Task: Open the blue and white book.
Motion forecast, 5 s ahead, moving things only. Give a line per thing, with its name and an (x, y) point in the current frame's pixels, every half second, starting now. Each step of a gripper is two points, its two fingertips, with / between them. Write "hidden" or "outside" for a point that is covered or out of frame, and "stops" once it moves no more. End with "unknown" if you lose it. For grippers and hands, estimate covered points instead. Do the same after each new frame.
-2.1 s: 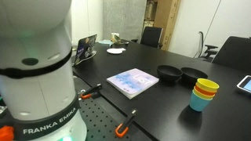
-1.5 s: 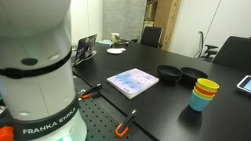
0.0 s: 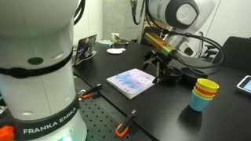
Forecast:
gripper: (153, 82)/(143, 70) (157, 86)/(146, 75) (153, 91)/(142, 79) (141, 95)/(132, 82) (139, 96)/(130, 83) (134, 95)/(125, 83) (132, 96)/(126, 87) (131, 92)/(129, 90) (129, 90)/(128, 89) (129, 85)/(128, 83) (135, 77)/(134, 77)

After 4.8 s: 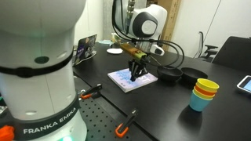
gripper: (133, 81)/(132, 80) (137, 75)/(135, 74) (137, 83)/(129, 77) (131, 91)/(123, 80) (129, 91)/(122, 80) (130, 92)/(123, 80) (128, 90)/(122, 79) (126, 89)/(120, 77) (124, 87)/(119, 75) (123, 85)/(119, 73) (123, 86)/(120, 74)

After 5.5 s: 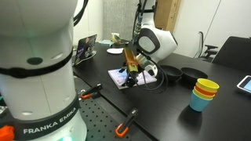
blue and white book: (132, 77) (132, 77) (132, 77) (132, 77) (132, 76) (133, 76) (134, 75) (136, 78) (137, 80) (138, 81) (138, 81)
gripper: (122, 86)/(120, 73) (118, 84)/(117, 71) (116, 83)/(114, 70) (118, 82)/(114, 70) (122, 84)/(117, 74) (121, 82)/(119, 79) (125, 81)/(124, 80) (134, 84)/(133, 84) (146, 93)/(145, 92) (145, 85)/(143, 85) (138, 67)/(136, 67)

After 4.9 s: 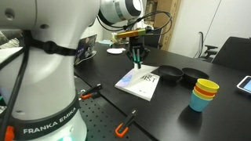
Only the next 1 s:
blue and white book: (138, 82) (137, 79) (135, 78)
gripper: (140, 68)/(138, 68) (124, 65)/(122, 64) (112, 67)/(110, 66)

